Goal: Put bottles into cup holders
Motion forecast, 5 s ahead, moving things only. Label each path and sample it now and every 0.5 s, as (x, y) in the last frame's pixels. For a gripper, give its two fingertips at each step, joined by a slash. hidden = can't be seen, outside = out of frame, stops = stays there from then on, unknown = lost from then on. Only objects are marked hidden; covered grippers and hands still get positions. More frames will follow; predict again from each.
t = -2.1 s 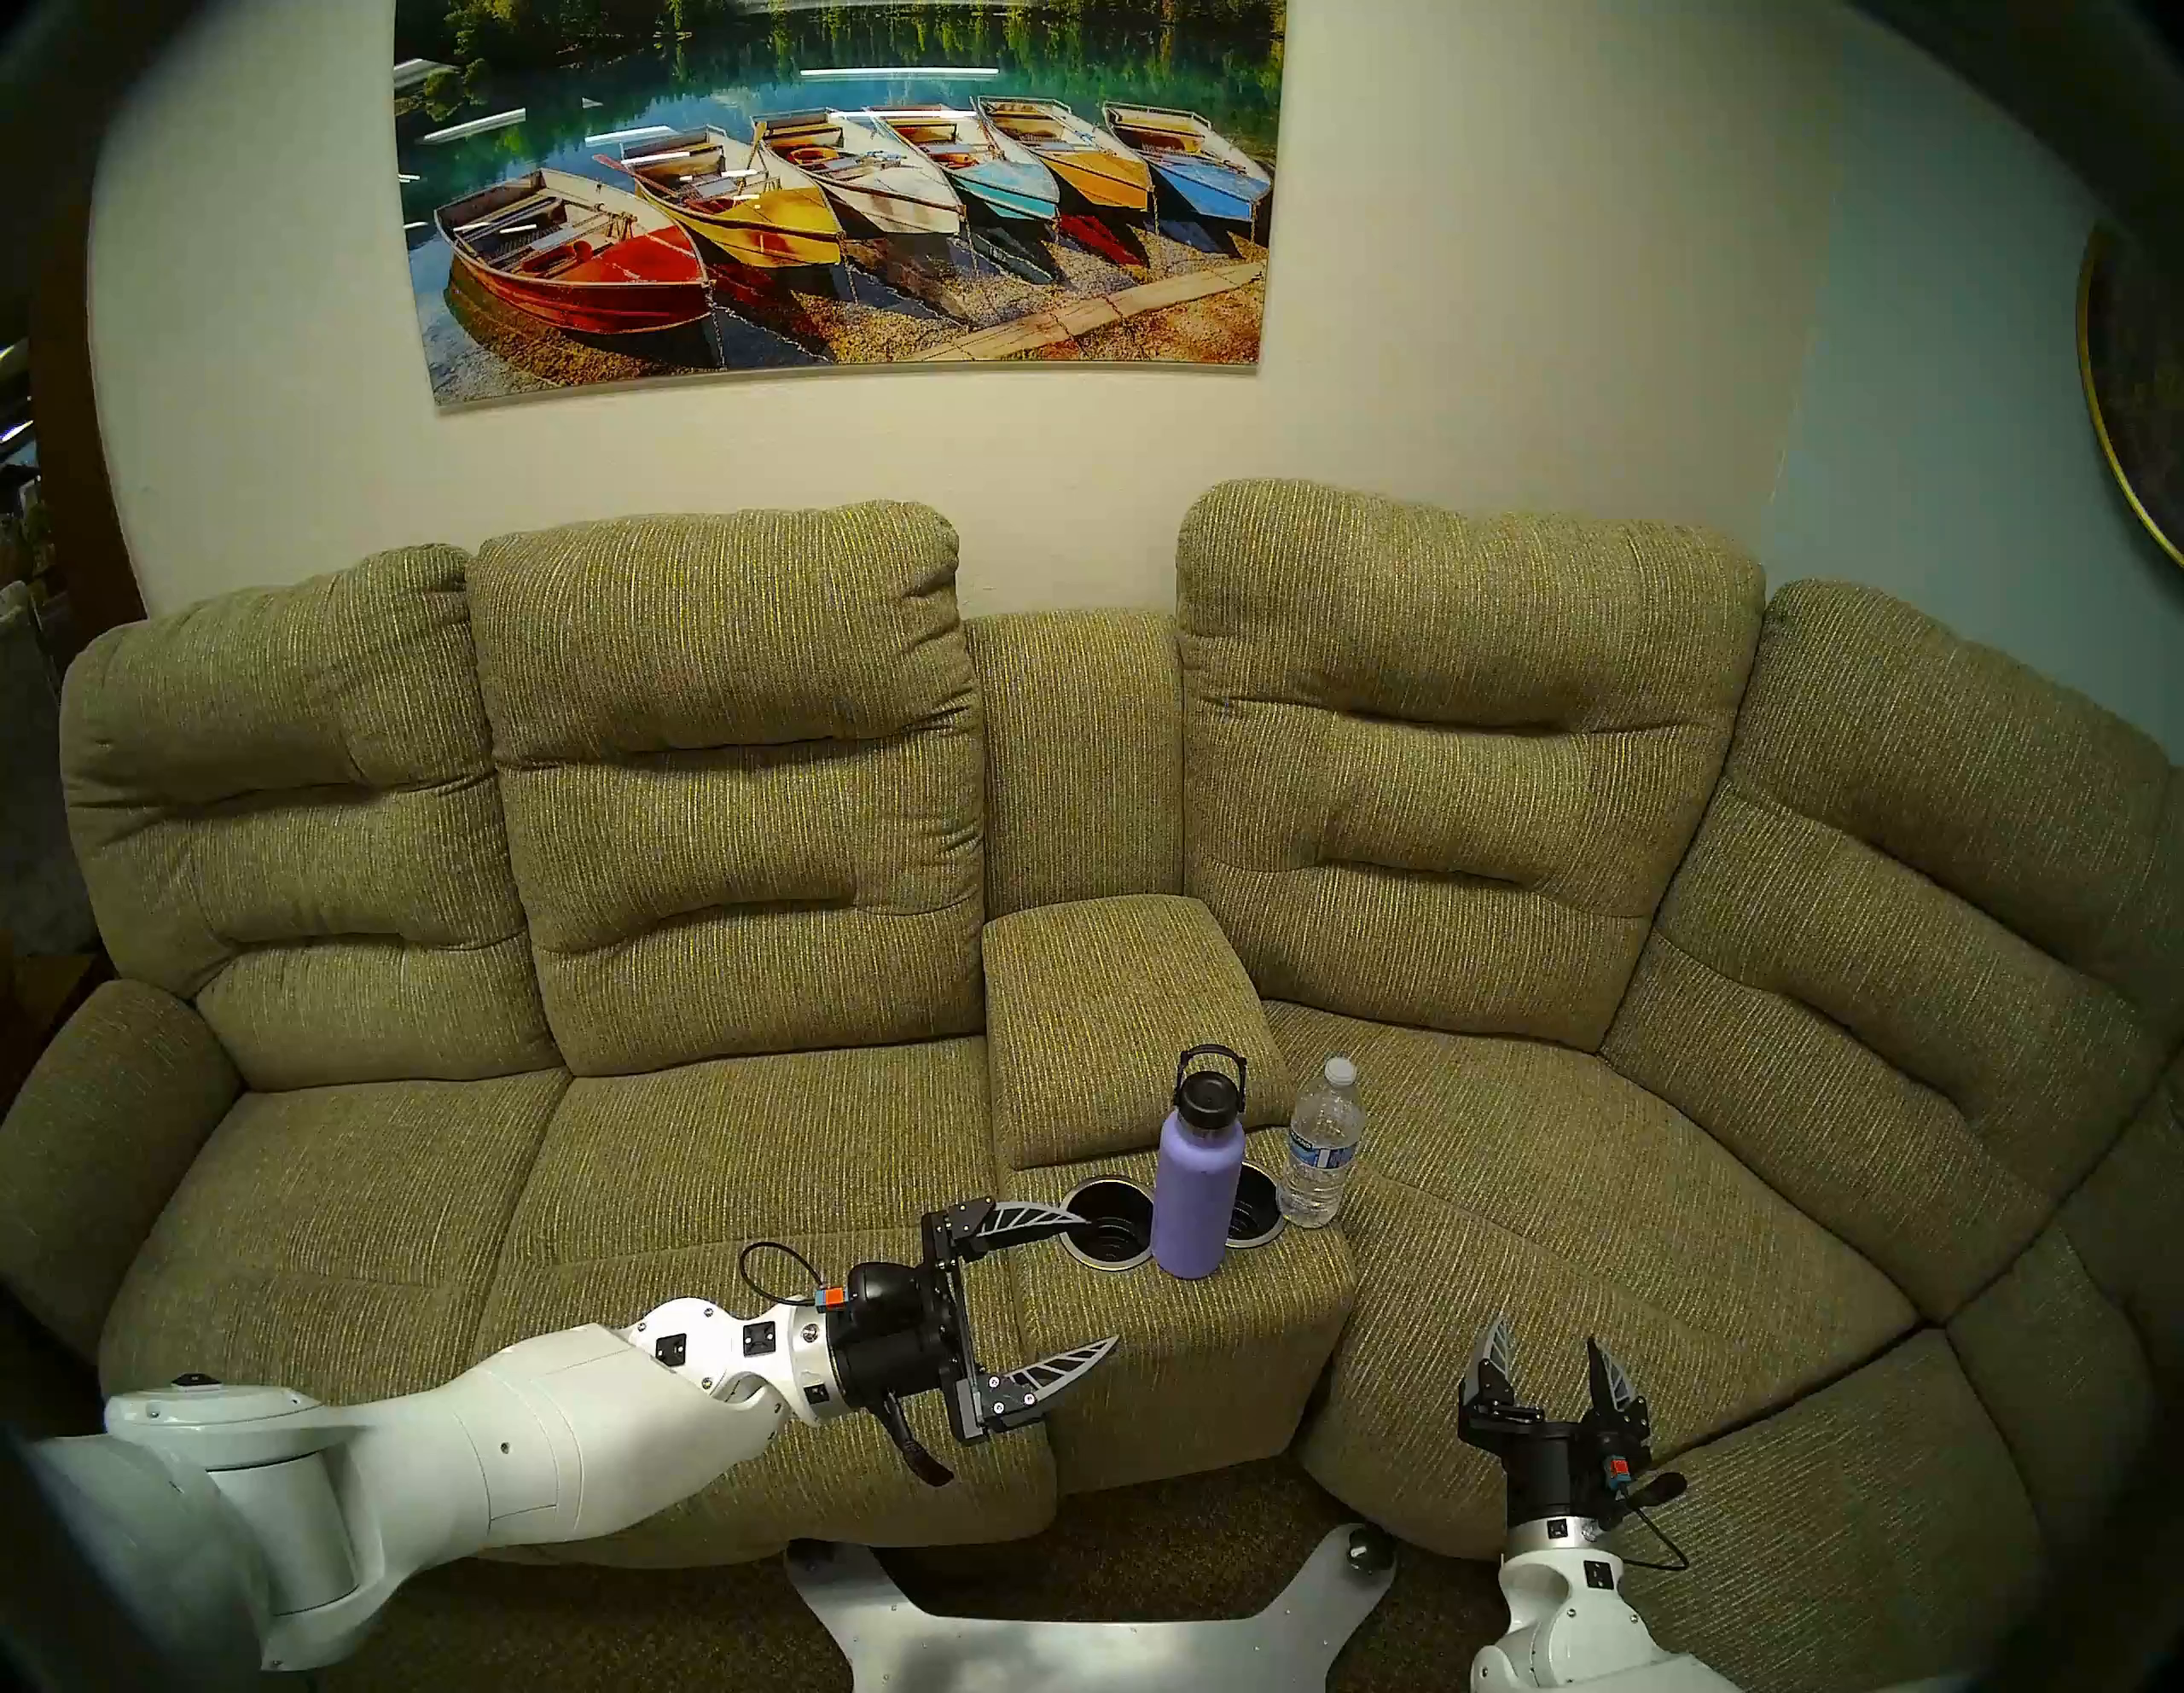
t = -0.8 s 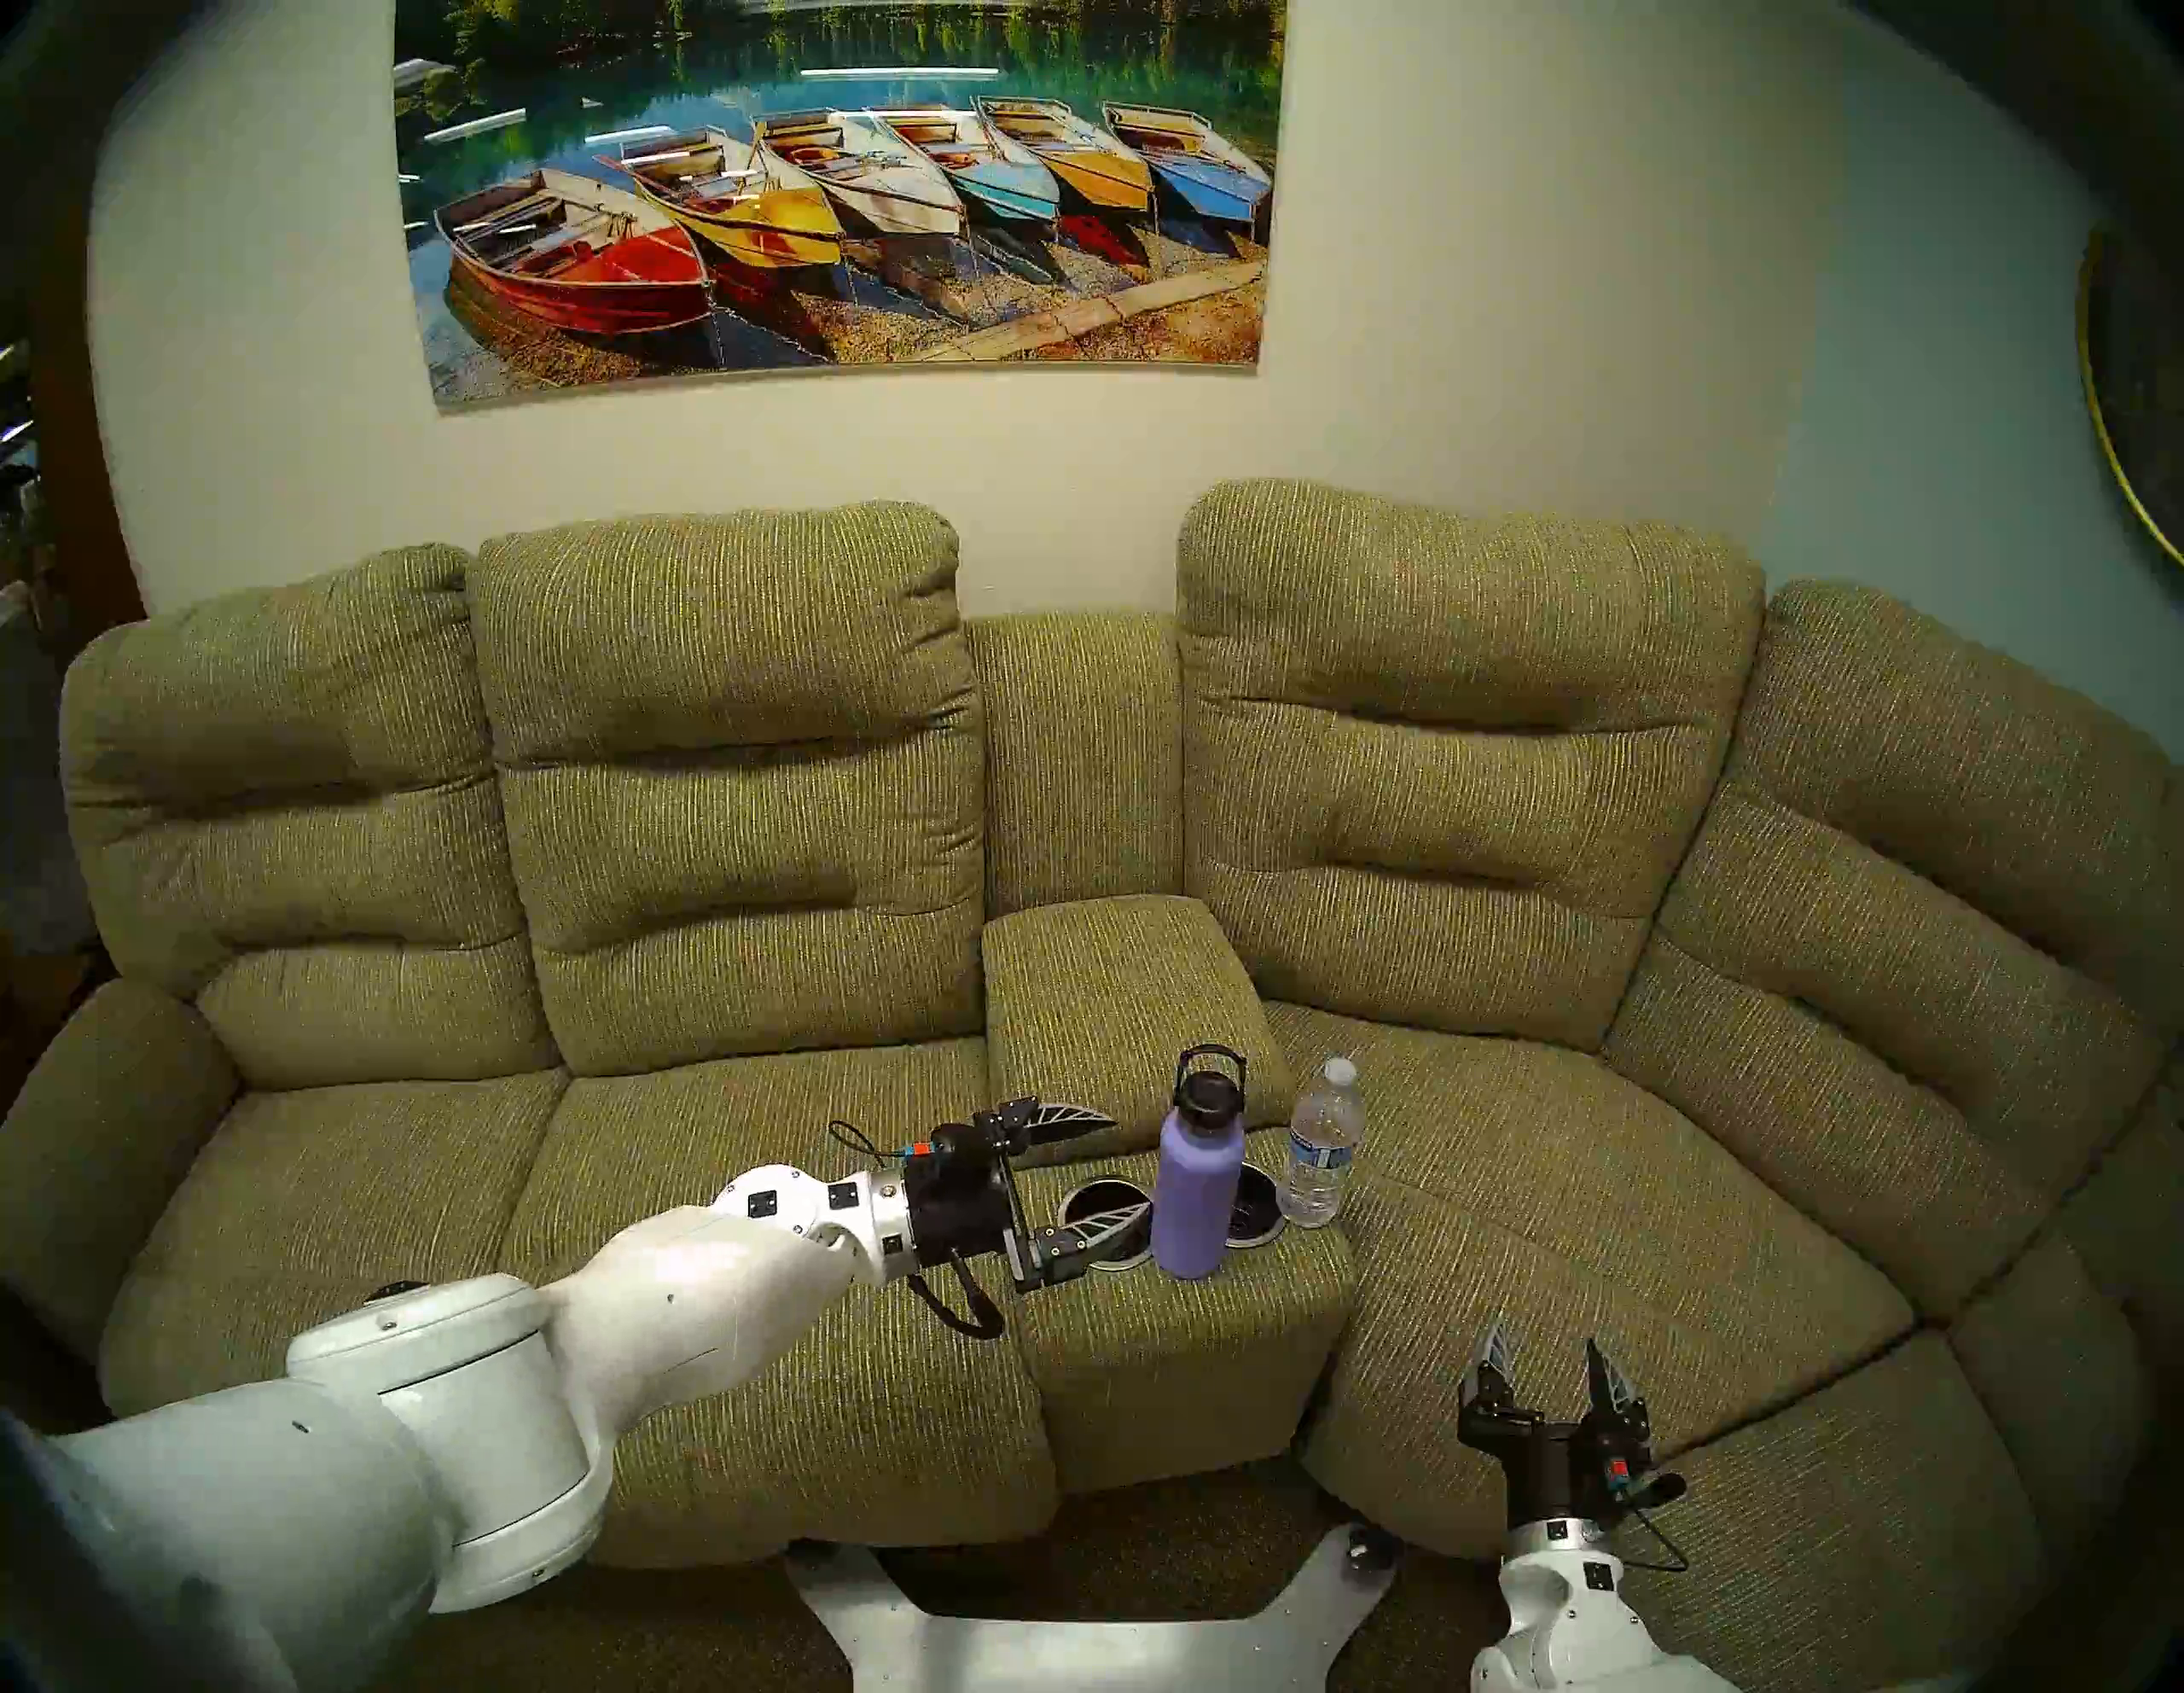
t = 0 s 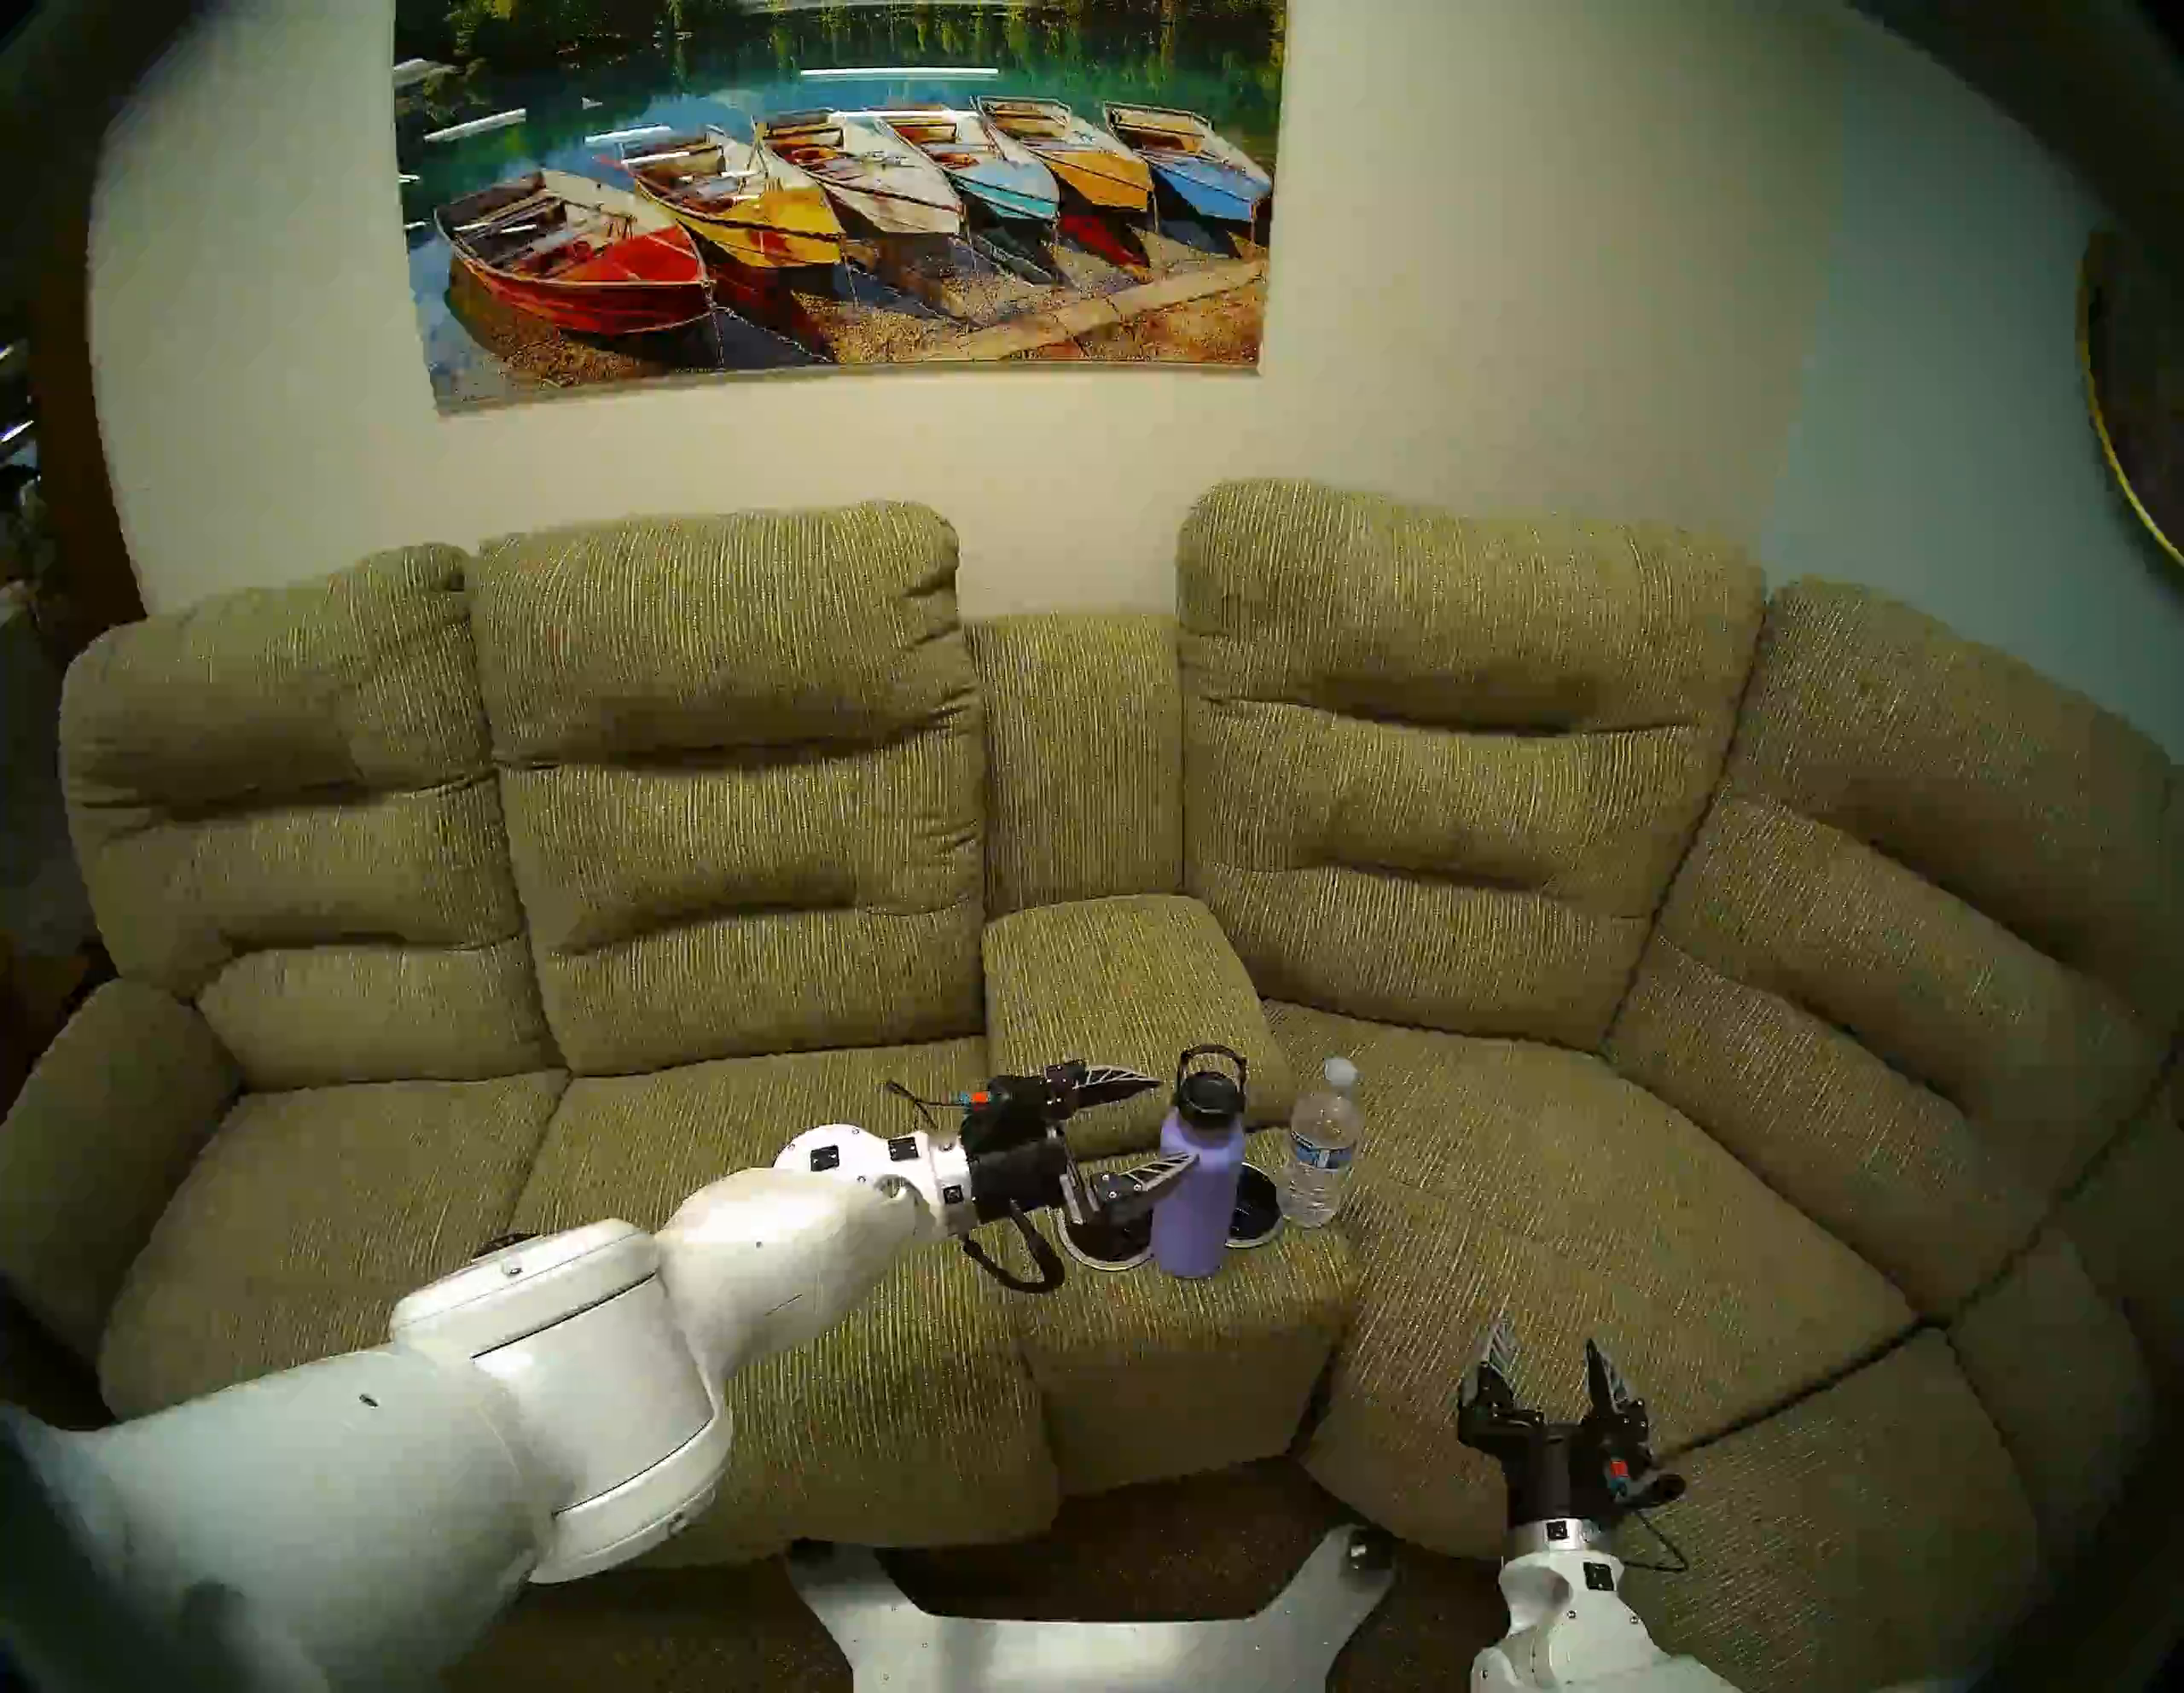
purple bottle with black cap: (1198, 1171) (1198, 1171) (1198, 1171) (1198, 1171) (1198, 1167) (1187, 1181) (1131, 1172) (1108, 1157) (1112, 1158) (1118, 1171) (1115, 1182)
robot's left gripper: (1156, 1113)/(1195, 1182) (1180, 1121)/(1222, 1186) (1194, 1129)/(1237, 1194) (1197, 1118)/(1244, 1179) (1209, 1122)/(1240, 1159) (1203, 1150)/(1221, 1186) (1144, 1140)/(1160, 1176) (1120, 1129)/(1138, 1165) (1129, 1123)/(1148, 1158) (1134, 1141)/(1153, 1175) (1123, 1159)/(1144, 1192)

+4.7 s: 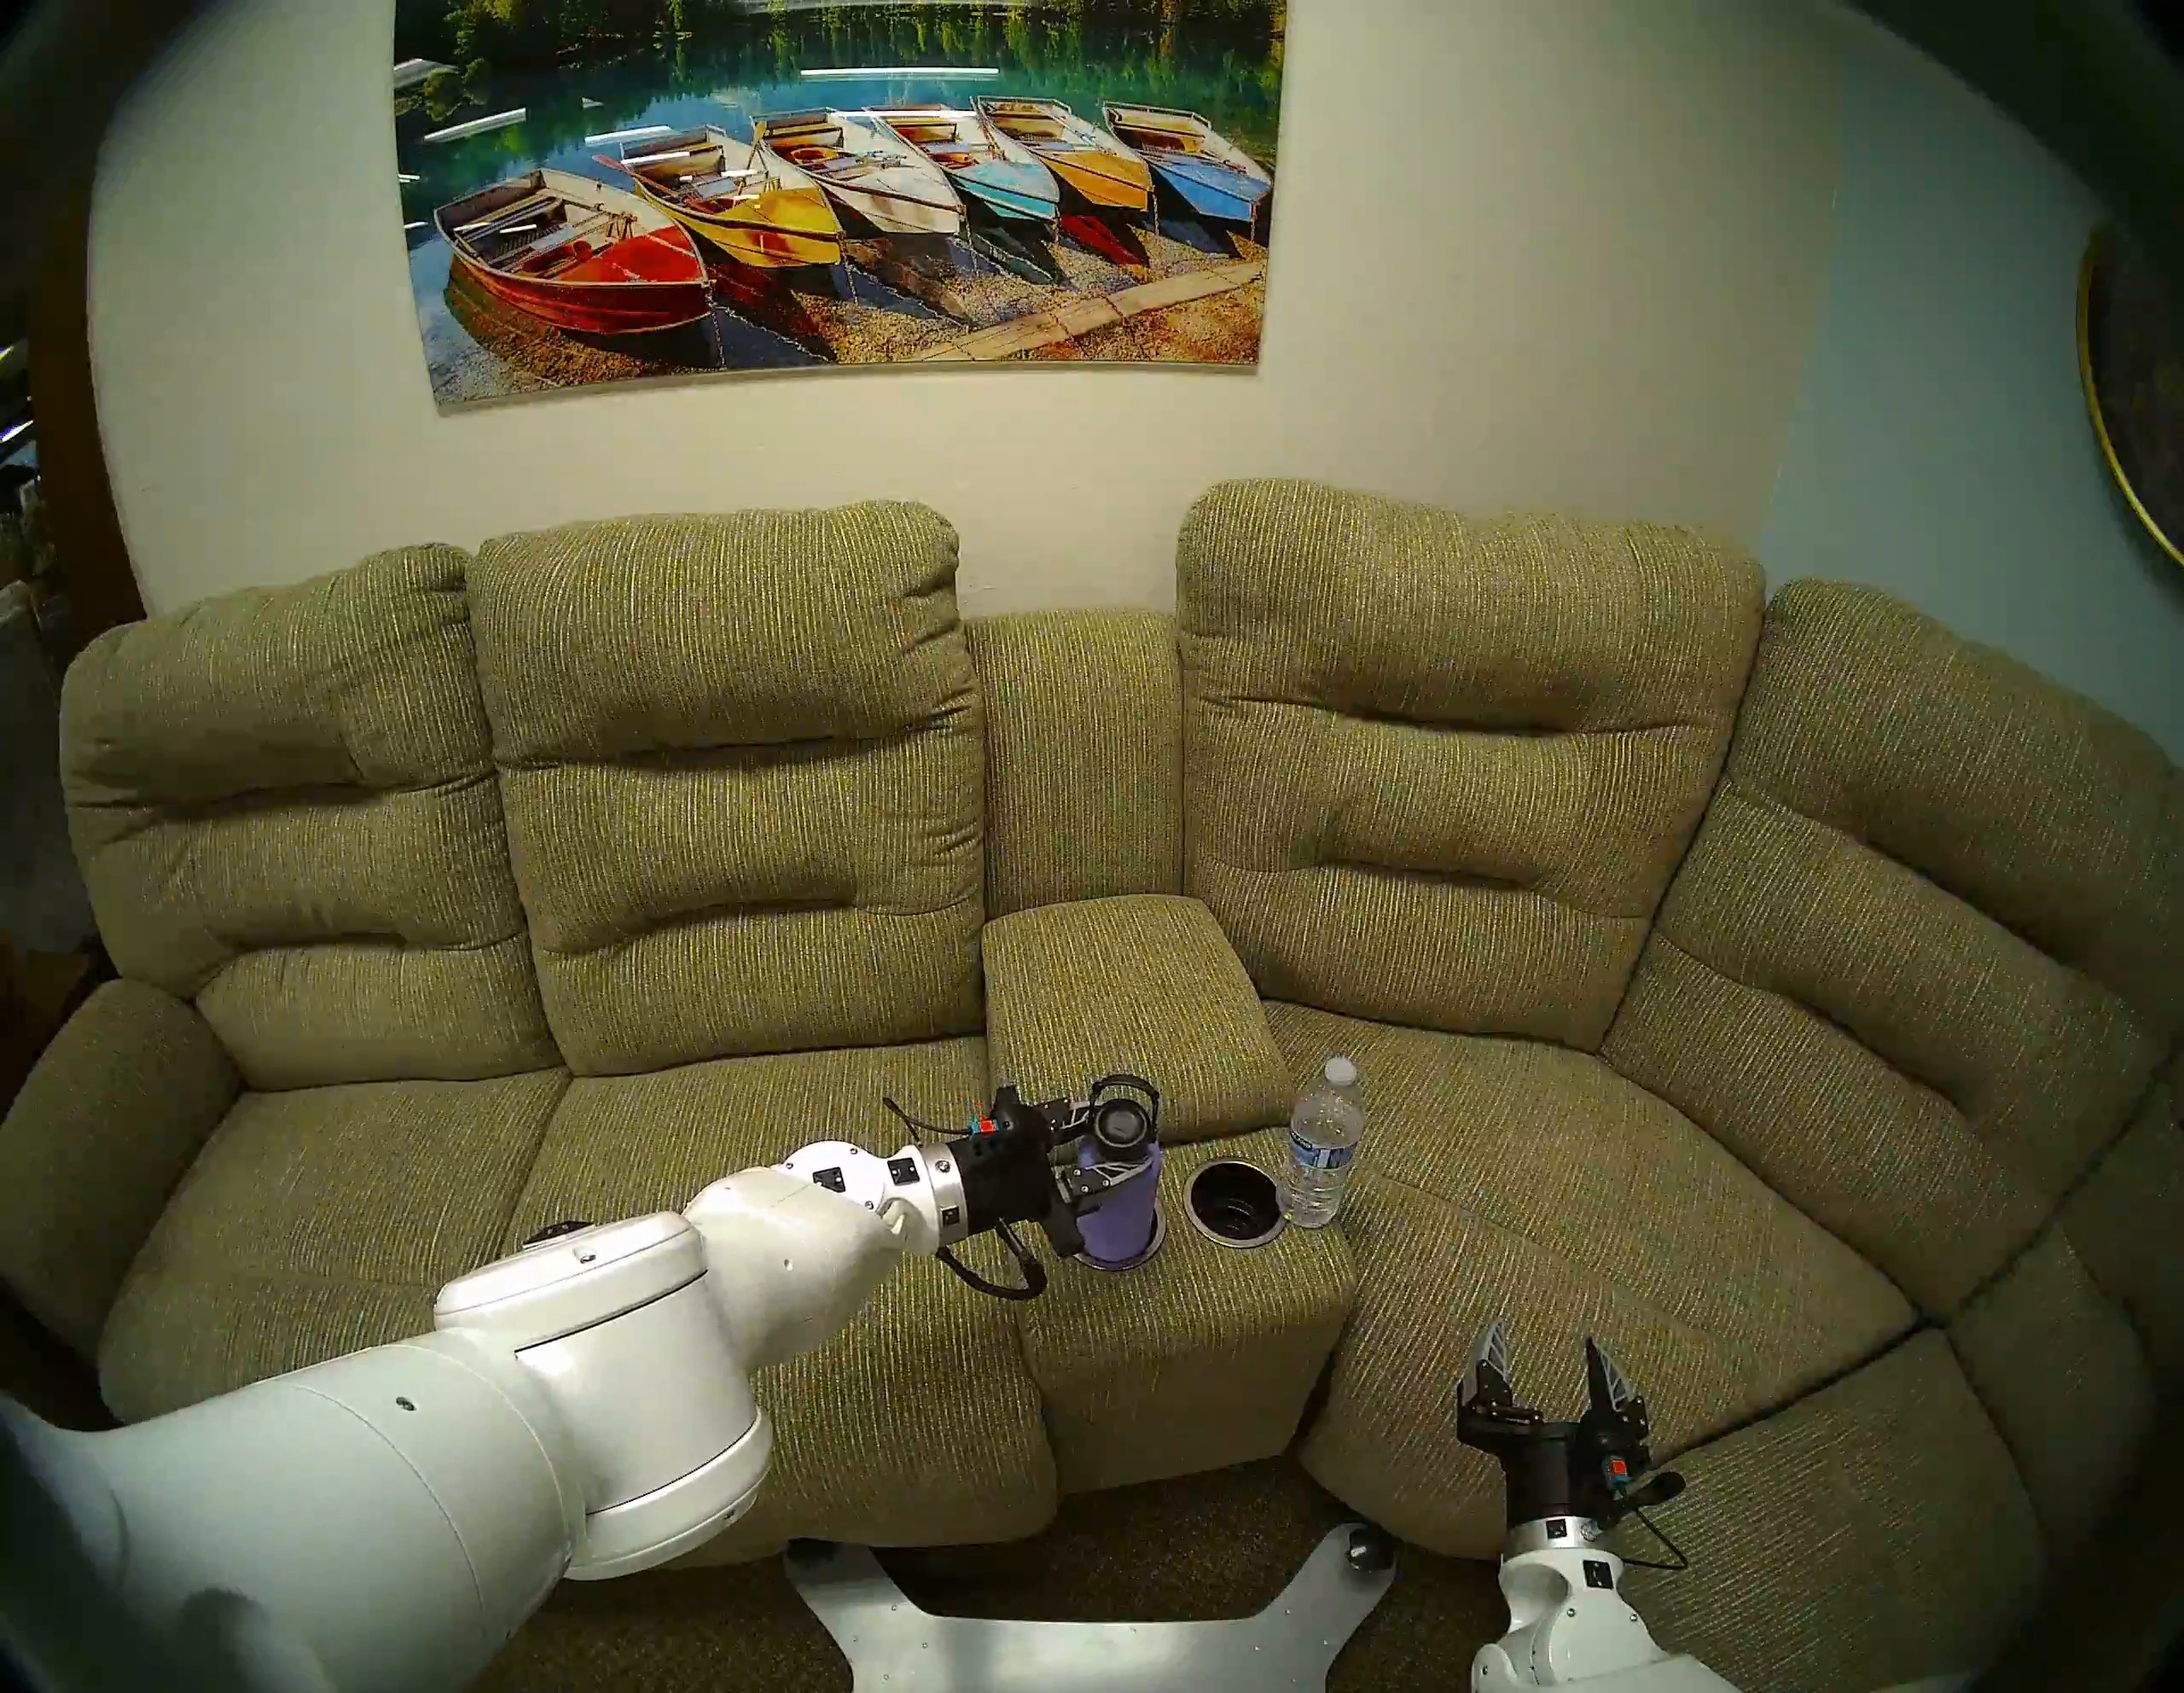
robot's left gripper: (1131, 1148)/(1151, 1183) (1116, 1163)/(1137, 1196) (1107, 1167)/(1130, 1197) (1105, 1171)/(1131, 1199) (1100, 1168)/(1132, 1199) (1093, 1160)/(1144, 1209) (1088, 1148)/(1136, 1205) (1113, 1160)/(1146, 1241) (1078, 1142)/(1116, 1229) (1053, 1237)/(1085, 1336) (1032, 1258)/(1059, 1368)
robot's right gripper: (1581, 1366)/(1492, 1343) (1581, 1366)/(1492, 1343) (1580, 1366)/(1492, 1343) (1580, 1366)/(1491, 1344) (1580, 1366)/(1491, 1344) (1579, 1366)/(1491, 1344) (1580, 1366)/(1491, 1344) (1581, 1366)/(1493, 1343) (1582, 1368)/(1493, 1345) (1505, 1332)/(1416, 1315) (1389, 1240)/(1302, 1231)

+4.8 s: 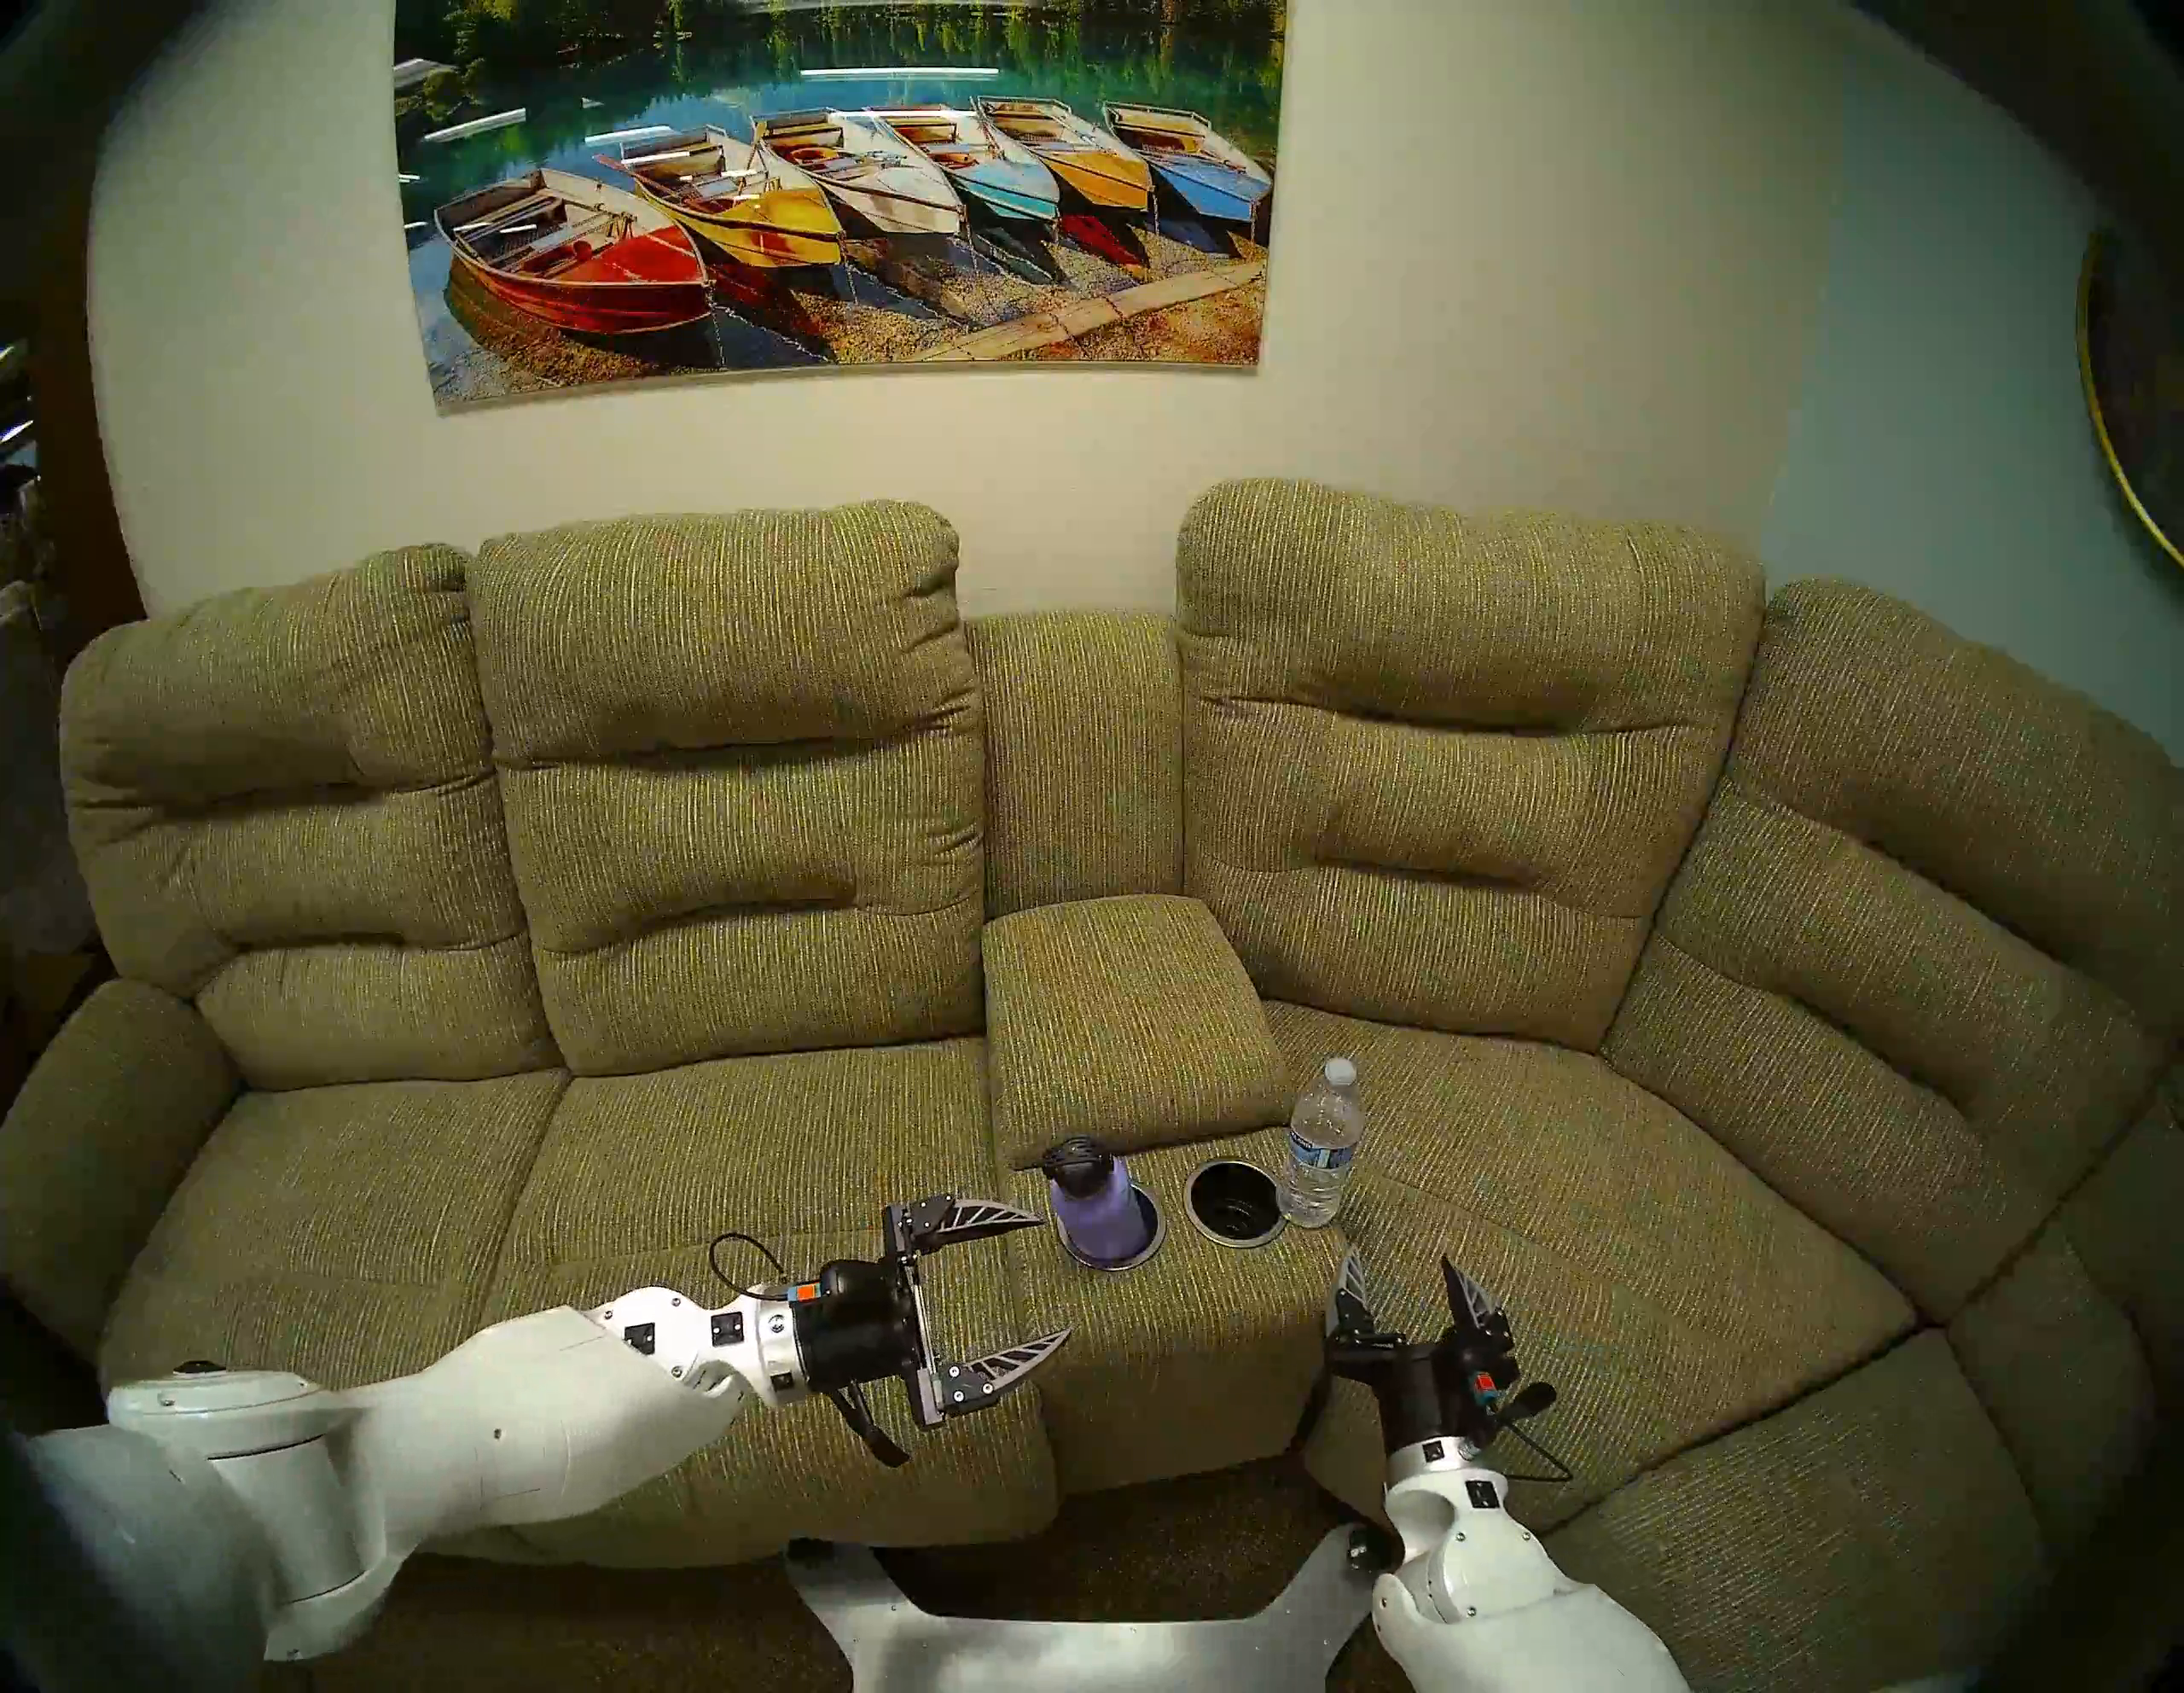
clear plastic water bottle: (1321, 1147) (1321, 1147) (1321, 1147) (1321, 1147) (1321, 1147) (1322, 1147) (1323, 1149) (1321, 1153) (1295, 1159) (1266, 1166) (1251, 1178)
robot's left gripper: (1037, 1252)/(1066, 1356) (1026, 1268)/(1051, 1385) (1009, 1284)/(1030, 1412) (991, 1288)/(1012, 1421) stops
robot's right gripper: (1430, 1280)/(1342, 1269) (1345, 1197)/(1259, 1191) (1329, 1153)/(1240, 1149) (1378, 1132)/(1287, 1119) (1373, 1078)/(1285, 1068) (1372, 1078)/(1289, 1069) (1363, 1088)/(1319, 1080) (1359, 1090)/(1318, 1076) (1335, 1104)/(1296, 1088) (1302, 1113)/(1263, 1097) (1282, 1152)/(1236, 1139)

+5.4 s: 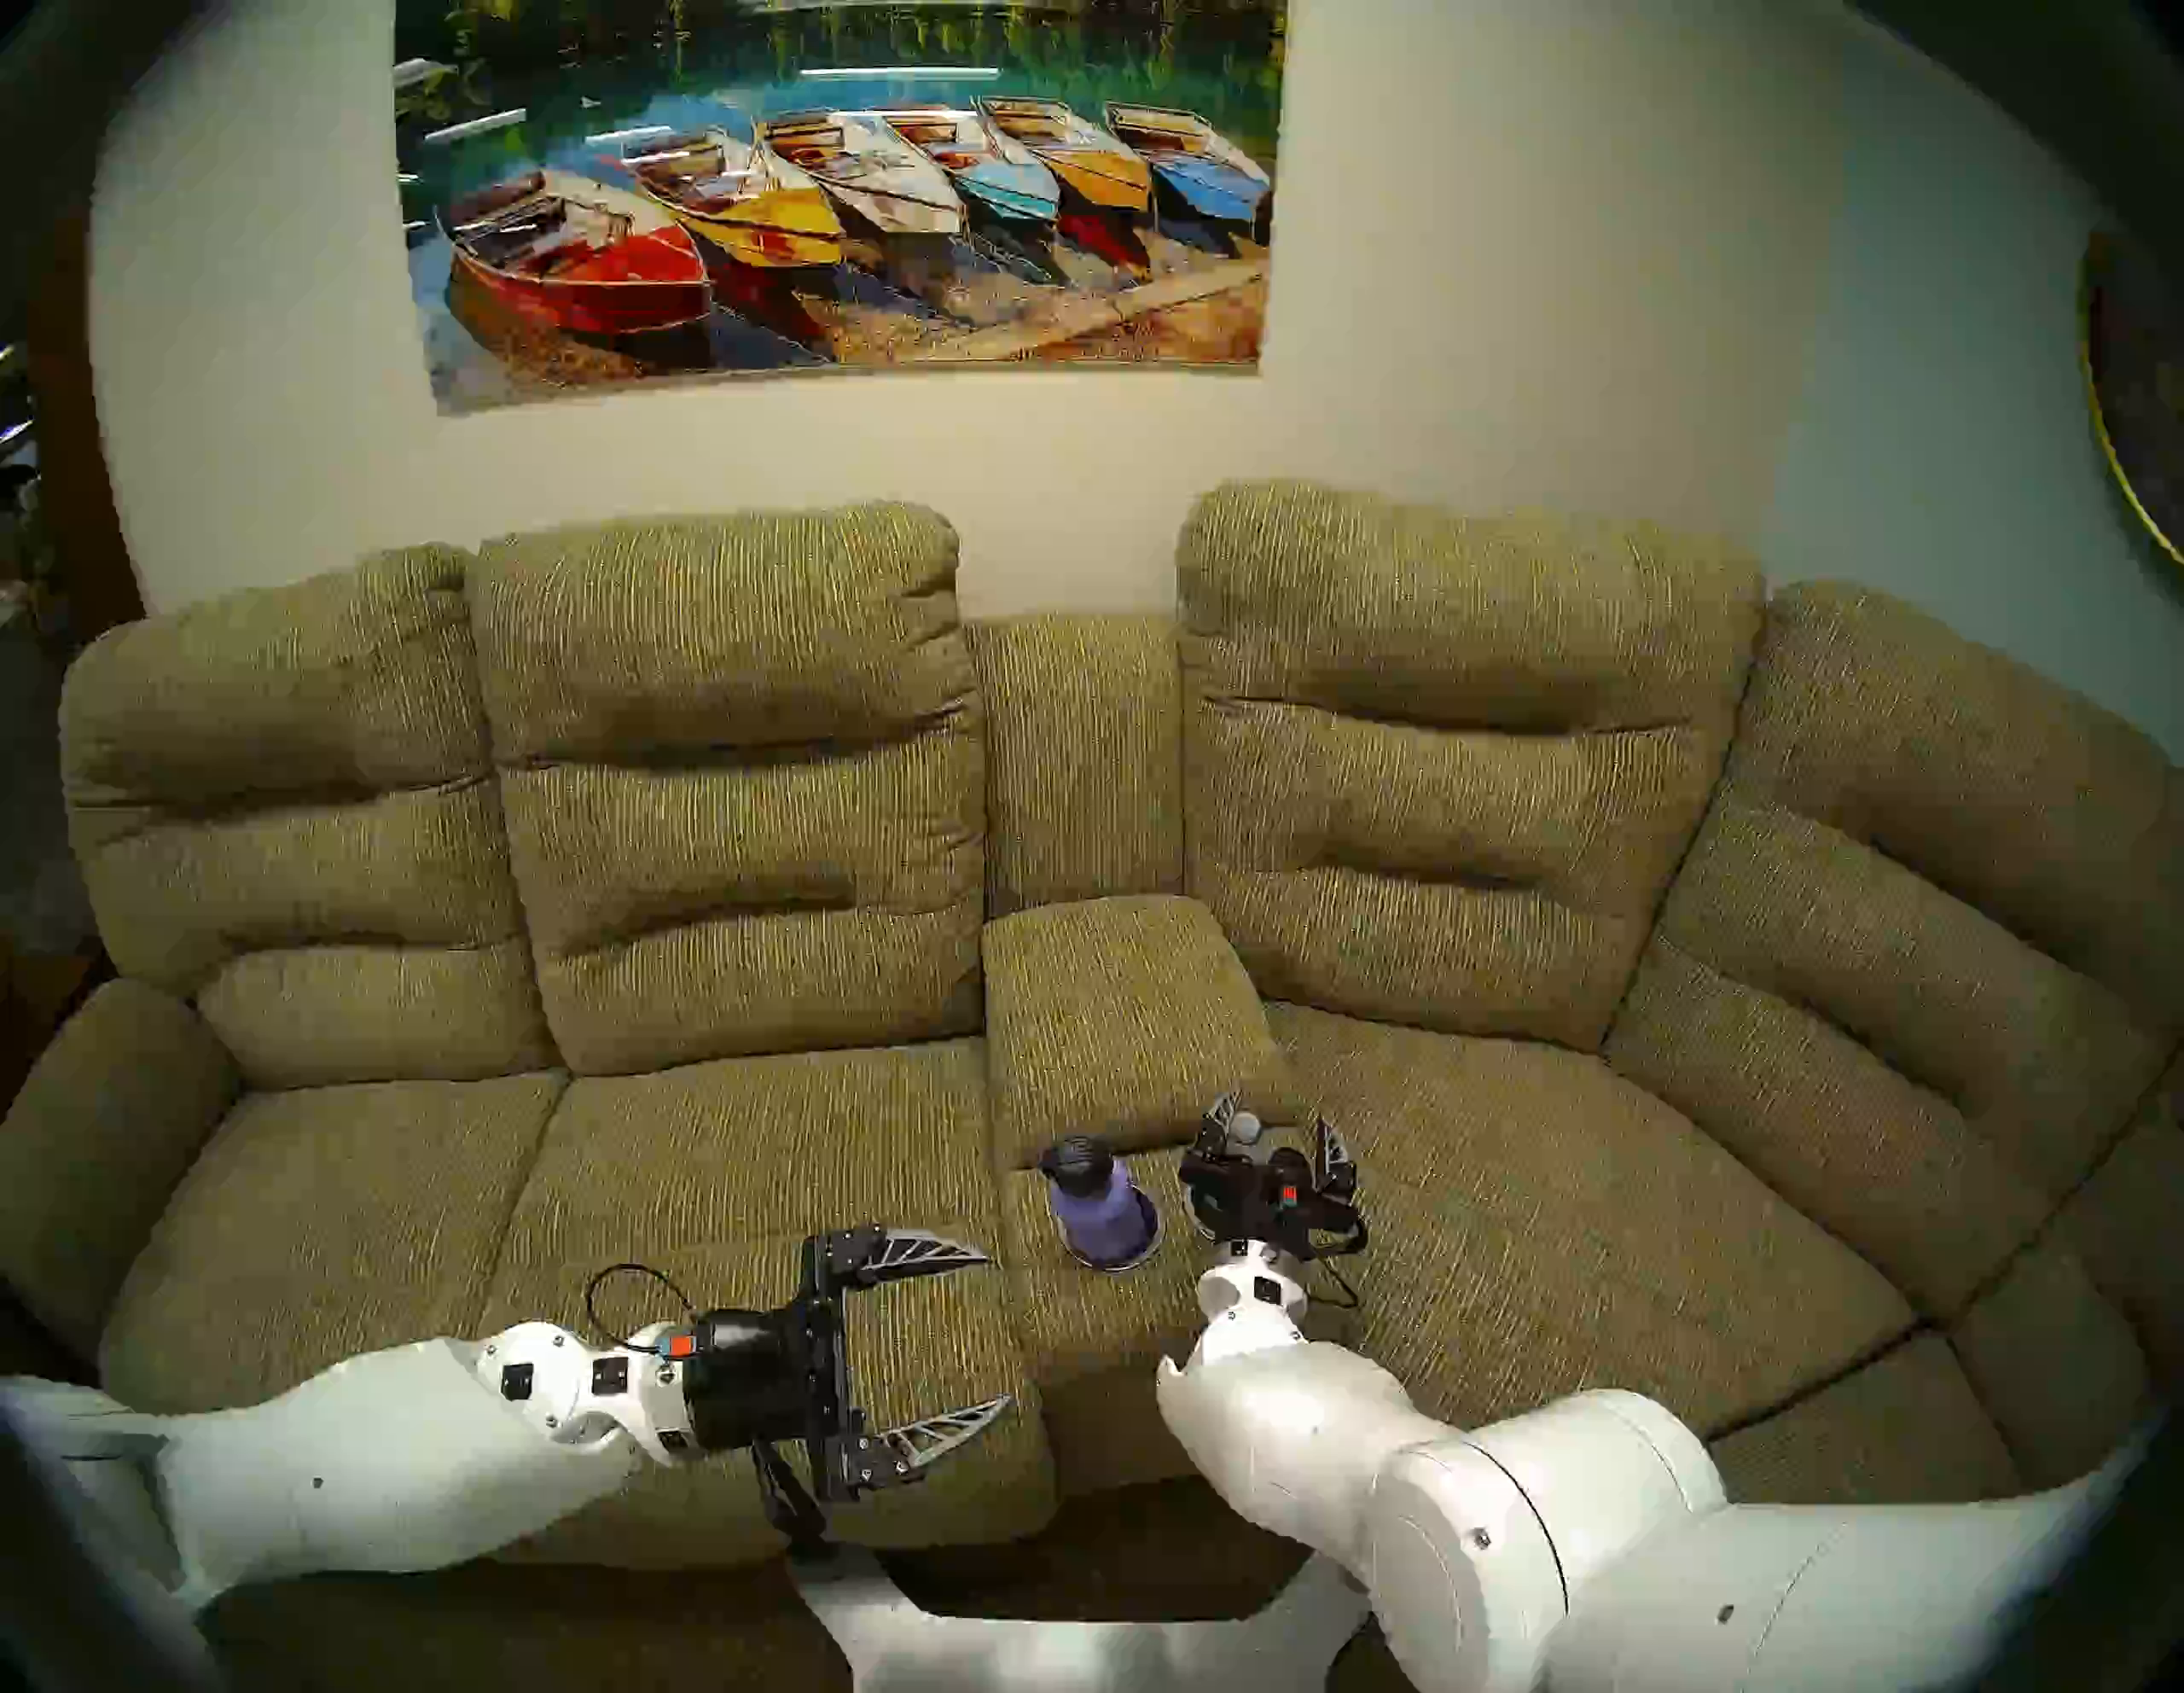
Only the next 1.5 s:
robot's right gripper: (1312, 1140)/(1232, 1115) (1413, 1132)/(1332, 1097) (1478, 1259)/(1391, 1234) (1501, 1289)/(1408, 1272)

